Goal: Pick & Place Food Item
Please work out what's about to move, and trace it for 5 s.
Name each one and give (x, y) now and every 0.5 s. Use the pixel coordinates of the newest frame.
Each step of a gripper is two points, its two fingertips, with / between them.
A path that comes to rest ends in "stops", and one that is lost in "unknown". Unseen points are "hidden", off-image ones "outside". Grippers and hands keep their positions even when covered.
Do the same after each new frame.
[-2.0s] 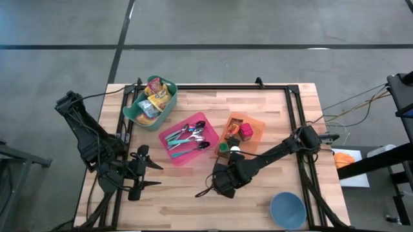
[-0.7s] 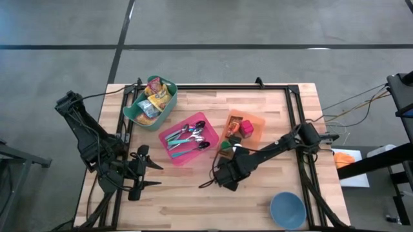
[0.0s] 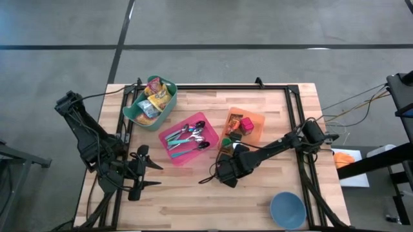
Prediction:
robot's left gripper: (163, 169)/(161, 183) (163, 169)/(161, 183) (163, 169)/(161, 183) (163, 169)/(161, 183) (163, 169)/(161, 183) (164, 170)/(162, 184) (174, 174)/(175, 187) (180, 171)/(181, 183) (179, 173)/(181, 185) (180, 170)/(182, 182) (180, 167)/(183, 179)
robot's right gripper: (232, 171)/(235, 164) (232, 171)/(235, 165) (234, 179)/(238, 172) (233, 178)/(235, 171) (233, 180)/(236, 174) (229, 196)/(232, 189) (220, 199)/(223, 191) (220, 199)/(223, 191) (221, 199)/(225, 187) (221, 194)/(224, 188) (210, 192)/(214, 184)

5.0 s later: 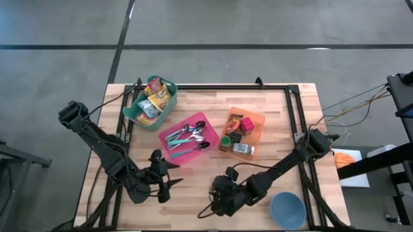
clear jar of pink salt: hidden (203, 193) (198, 191) (191, 178) (188, 178) (188, 188) (188, 190) (188, 190) (188, 191) stops
robot's left gripper: (180, 167)/(183, 179) (184, 180)/(183, 194) (176, 164)/(182, 176) (184, 168)/(190, 180) (186, 171)/(192, 185) (189, 182)/(192, 197) (189, 184)/(191, 201) (192, 182)/(194, 199) (194, 184)/(195, 196) (194, 186)/(195, 197) (194, 188)/(195, 199)
robot's right gripper: (210, 192)/(214, 184) (202, 201)/(203, 192) (189, 201)/(189, 189) (184, 181)/(184, 170) (183, 184)/(183, 174) (182, 195)/(181, 183) (183, 199)/(181, 187) stops

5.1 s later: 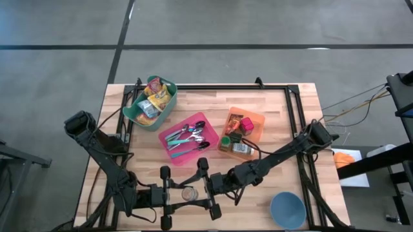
clear jar of pink salt: (190, 194) (187, 195) (183, 196) (182, 195) (185, 192) (187, 189) (189, 186) (192, 183) (193, 181) hidden hidden
robot's left gripper: (194, 188)/(195, 199) (193, 190)/(193, 201) (188, 189)/(187, 200) (184, 193)/(182, 203) (186, 192)/(184, 201) (188, 188)/(186, 197) (190, 185)/(189, 193) (191, 183)/(190, 191) (192, 181)/(191, 189) (191, 177)/(190, 190) (185, 162)/(185, 179)
robot's right gripper: (183, 202)/(179, 184) (183, 201)/(180, 184) (184, 198)/(182, 181) (191, 195)/(188, 179) (193, 194)/(190, 180) (194, 190)/(191, 177) (193, 188)/(191, 176) (191, 187)/(190, 175) (191, 185)/(190, 176) (191, 179)/(191, 172) (215, 145)/(218, 140)

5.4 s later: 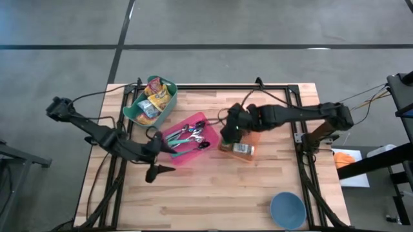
robot's left gripper: (177, 153)/(176, 170) (177, 142)/(176, 159) (177, 135)/(178, 151) stops
robot's right gripper: (227, 125)/(232, 121) (231, 114)/(236, 111) (232, 111)/(237, 108) (246, 111)/(252, 109) (252, 118)/(257, 116) (251, 123)/(257, 121) (249, 124)/(257, 122) (250, 122)/(260, 118) (253, 142)/(258, 133) (250, 154)/(254, 143) (252, 156)/(254, 146)

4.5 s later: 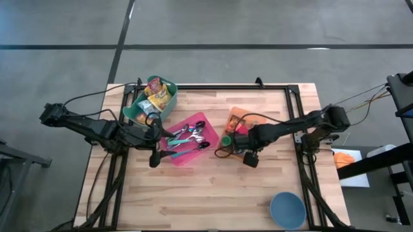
white-capped spice bottle: (243, 149) hidden hidden hidden (237, 148) (225, 150) (222, 149) (218, 148) (214, 147) (209, 145) (205, 142)
robot's left gripper: (176, 137)/(177, 152) (176, 137)/(176, 152) (176, 137)/(176, 152) (179, 137)/(179, 151) (185, 128)/(188, 137) (205, 134)/(208, 140) (212, 147)/(215, 153) (211, 152)/(212, 157) (210, 154)/(210, 157) (205, 141)/(204, 148) (202, 138)/(200, 146)
robot's right gripper: (250, 154)/(254, 143) (252, 156)/(254, 146) (252, 155)/(253, 148) (256, 154)/(256, 147) (249, 150)/(249, 142) (237, 148)/(234, 141) (231, 147)/(227, 140) (224, 144)/(221, 137) (223, 143)/(220, 136) (221, 148)/(223, 132) (208, 151)/(212, 134)

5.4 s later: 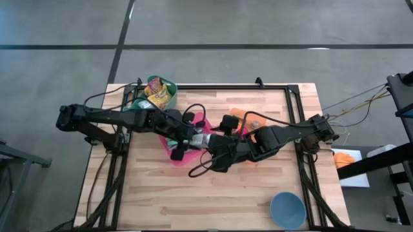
robot's left gripper: (202, 138)/(200, 147) (202, 140)/(199, 149) (202, 141)/(199, 150) (203, 139)/(199, 153) (189, 134)/(185, 148) (174, 123)/(174, 135) (171, 122)/(172, 132) (171, 122)/(172, 132) (171, 122)/(172, 133) (170, 122)/(171, 133) (159, 108)/(162, 119)
robot's right gripper: (207, 148)/(211, 131) (206, 147)/(211, 130) (204, 149)/(207, 135) (204, 147)/(207, 137) (227, 142)/(232, 133) (240, 150)/(244, 142) (253, 153)/(257, 145) (247, 159)/(250, 152) (247, 160)/(251, 152) (245, 164)/(253, 151) (239, 158)/(247, 144)

